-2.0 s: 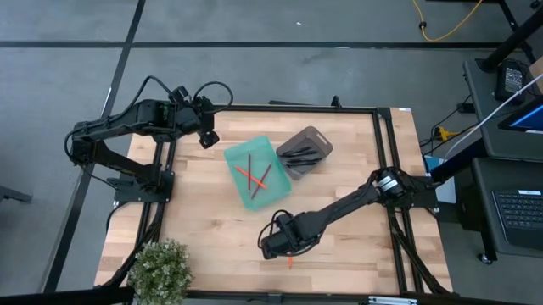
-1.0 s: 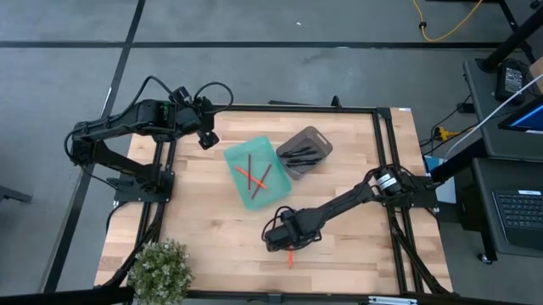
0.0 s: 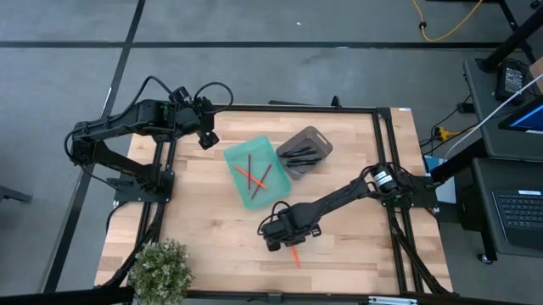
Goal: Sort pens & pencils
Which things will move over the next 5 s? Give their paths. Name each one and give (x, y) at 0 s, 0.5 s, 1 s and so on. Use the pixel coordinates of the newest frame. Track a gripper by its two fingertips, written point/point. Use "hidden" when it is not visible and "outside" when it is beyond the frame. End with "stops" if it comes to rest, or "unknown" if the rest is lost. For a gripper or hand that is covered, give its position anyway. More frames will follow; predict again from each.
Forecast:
orange pen: (294, 249) (293, 244) (291, 239) (282, 214) (271, 183) (256, 176) (254, 180) (251, 184) stops
robot's left gripper: (208, 112)/(209, 113) (209, 114)/(210, 116) (209, 114)/(210, 116) (209, 114)/(210, 116) (208, 112)/(209, 114) (208, 109)/(209, 111) (208, 110)/(209, 111) (208, 110)/(209, 111) (201, 108)/(202, 109) (158, 113)/(159, 114) (177, 138)/(178, 139)
robot's right gripper: (293, 241)/(293, 240) (290, 233)/(290, 233) (289, 232)/(290, 232) (287, 227)/(287, 227) (270, 181)/(270, 181) (262, 169)/(262, 169) (254, 175)/(255, 175) (251, 171)/(253, 170) (294, 153)/(295, 152) (353, 156)/(354, 155) (360, 164)/(361, 163)

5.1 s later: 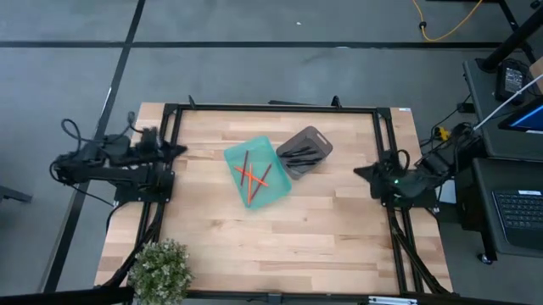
robot's left gripper: (186, 146)/(187, 147) (208, 171)/(207, 172) (214, 179)/(214, 180) (215, 176)/(214, 178) stops
robot's right gripper: (355, 169)/(355, 169) (344, 194)/(344, 193) (343, 205)/(343, 203) (345, 203)/(345, 202) (355, 203)/(354, 201) (351, 196)/(350, 195) stops

